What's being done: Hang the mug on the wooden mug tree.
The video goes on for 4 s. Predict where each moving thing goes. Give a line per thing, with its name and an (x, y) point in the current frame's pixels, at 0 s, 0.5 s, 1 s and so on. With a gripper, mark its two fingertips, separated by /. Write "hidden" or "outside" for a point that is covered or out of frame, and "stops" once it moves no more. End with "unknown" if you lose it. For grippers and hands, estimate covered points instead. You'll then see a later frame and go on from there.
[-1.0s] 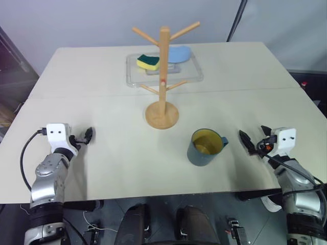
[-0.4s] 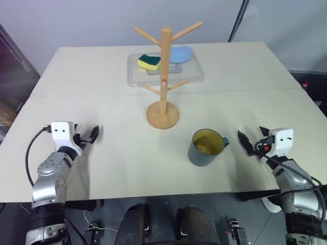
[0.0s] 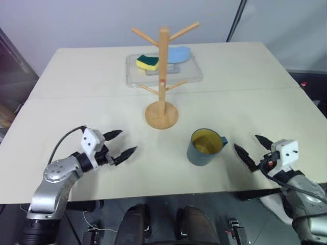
blue mug with yellow interior: (205, 147) (205, 147) (202, 146) (204, 146) (189, 136) (166, 115) (152, 100) (148, 97) (151, 99)
left gripper: (137, 146)/(123, 131) (150, 169)/(142, 144) (148, 175)/(141, 151) (149, 171)/(141, 148) (144, 155)/(134, 134) (139, 142)/(126, 122) (135, 129)/(120, 110) (135, 126)/(120, 106) (135, 126)/(120, 106)
right gripper: (234, 143)/(255, 135) (221, 151)/(241, 139) (214, 142)/(231, 130) (217, 139)/(220, 136) (199, 118)/(202, 114) (175, 98)/(178, 94) (161, 87)/(165, 83) (157, 86)/(160, 83) (154, 88)/(157, 84)

